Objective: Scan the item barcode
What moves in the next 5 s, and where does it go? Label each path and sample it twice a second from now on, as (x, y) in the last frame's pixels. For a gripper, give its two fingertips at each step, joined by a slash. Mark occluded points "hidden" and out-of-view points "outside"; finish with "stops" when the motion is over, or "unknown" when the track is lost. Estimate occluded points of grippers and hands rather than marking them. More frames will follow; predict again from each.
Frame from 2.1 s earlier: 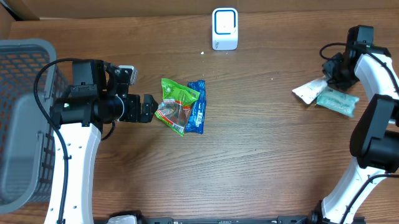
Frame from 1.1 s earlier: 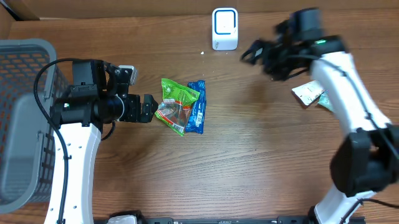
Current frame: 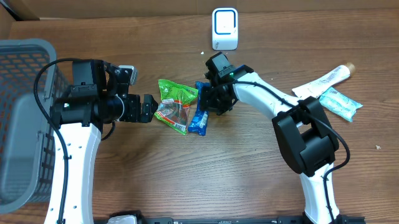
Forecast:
blue snack packet: (201, 108) (222, 106) (228, 80) (231, 74) (237, 71) (251, 83) (248, 96) (245, 105) stops
robot's right gripper: (203, 108)/(207, 109) (222, 105)/(222, 105) (229, 83)/(229, 83) (233, 66)/(233, 66) (243, 71)/(243, 71) (254, 83)/(254, 83) (246, 96)/(246, 96) (245, 94)/(246, 99) (234, 75)/(260, 80) (251, 98)/(267, 88) (249, 105)/(259, 93)

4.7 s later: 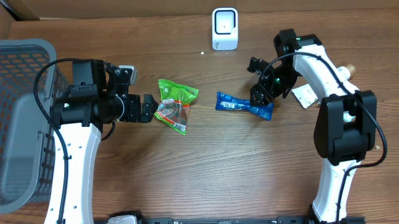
blue snack packet: (245, 106) (245, 106) (244, 104) (244, 103) (243, 101) (251, 83) (259, 65) hidden (261, 1) (254, 7) (242, 13)
robot's right gripper: (252, 106)/(265, 95) (248, 108)/(257, 97) (247, 105)/(250, 102) (246, 103)/(247, 103) (234, 98)/(248, 100) (243, 101)/(244, 101) (257, 66)/(257, 66) (255, 12)/(255, 12) outside (252, 1)/(252, 1) (239, 13)/(239, 13)

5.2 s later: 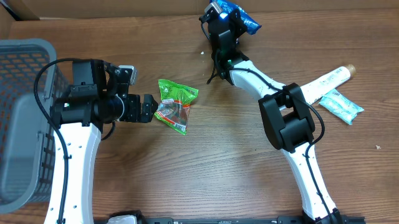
blue snack packet: (238, 15) (239, 15) (239, 15) (237, 22) (273, 57) (311, 85) (334, 103) (338, 103) stops
robot's right gripper: (238, 13)/(238, 13) (240, 13)/(240, 13) (239, 13)/(239, 13) (223, 27)/(223, 27) (292, 54)/(292, 54) (338, 91)/(339, 93) (332, 81)/(344, 101) (269, 47)/(291, 65) (194, 85)/(219, 88) (175, 100)/(198, 98) (174, 100)/(188, 101)

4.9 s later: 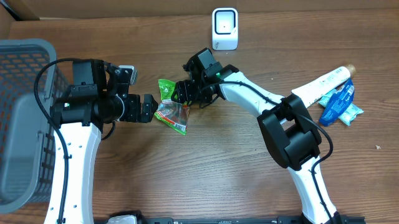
green snack bag: (176, 105) (176, 107) (215, 71) (244, 43) hidden hidden hidden hidden hidden (211, 1) (216, 1)
robot's right gripper: (173, 99)/(189, 99) (184, 103)/(185, 103) (227, 81)/(227, 81) (254, 46)/(254, 47) (256, 42)/(256, 42) outside outside outside outside (219, 1)/(219, 1) outside

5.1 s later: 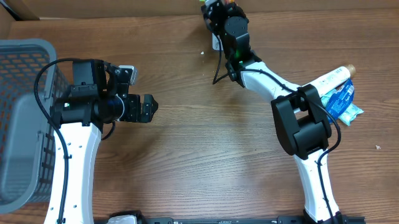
green snack bag: (217, 1) (221, 31) (276, 82) (341, 93) (340, 107) (343, 125) stops
robot's right gripper: outside (213, 24)/(213, 24) (286, 80)/(287, 80) (359, 94)/(361, 96) (345, 79)/(356, 99) (359, 69)/(385, 96) (366, 123)/outside (377, 104)/outside (345, 99)/(389, 105) (313, 119)/(348, 121) (301, 125)/(334, 125)

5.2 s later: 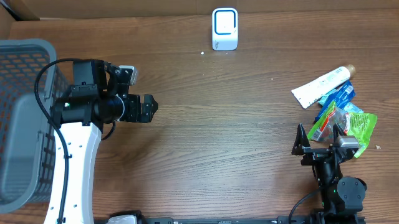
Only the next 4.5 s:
robot's left gripper: (124, 104)/(154, 106) (122, 104)/(152, 106) (103, 105)/(142, 110) (102, 112)/(141, 115) (112, 126)/(148, 128) (117, 131)/(150, 132) stops

